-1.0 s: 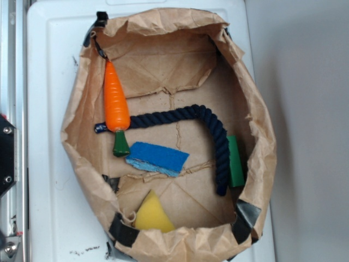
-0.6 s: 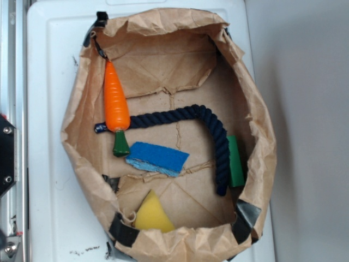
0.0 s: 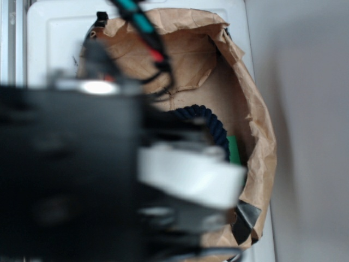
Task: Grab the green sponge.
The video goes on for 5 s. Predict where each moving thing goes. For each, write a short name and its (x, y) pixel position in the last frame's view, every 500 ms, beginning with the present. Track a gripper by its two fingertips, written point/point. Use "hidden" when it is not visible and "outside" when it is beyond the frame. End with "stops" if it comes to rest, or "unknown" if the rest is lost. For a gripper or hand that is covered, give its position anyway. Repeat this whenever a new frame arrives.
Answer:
yellow-green sponge: hidden hidden (153, 217) (153, 217) (153, 217) (153, 218) (155, 220) (155, 221) (154, 219) (157, 220) (160, 220)
black robot gripper: (128, 158)/(128, 207) (178, 140)/(178, 189) (194, 142)/(232, 150) (178, 145)/(203, 166) (162, 149)/(175, 182) (157, 153)/(172, 186) (159, 157)/(187, 181) (164, 161)/(202, 177) (177, 161)/(215, 175) (154, 175)/(190, 194) (151, 185)/(186, 202)

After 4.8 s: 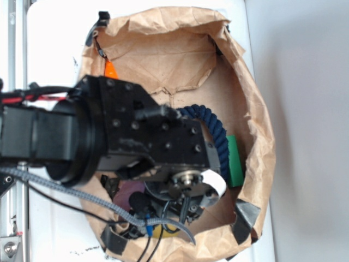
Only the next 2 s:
yellow-green sponge: (158, 221) (164, 219) (170, 217) (178, 204) (188, 184)
black robot gripper: (150, 183)/(185, 201) (153, 187)/(188, 205) (157, 192)/(190, 209) (165, 183)/(197, 198) (176, 165)/(206, 177)

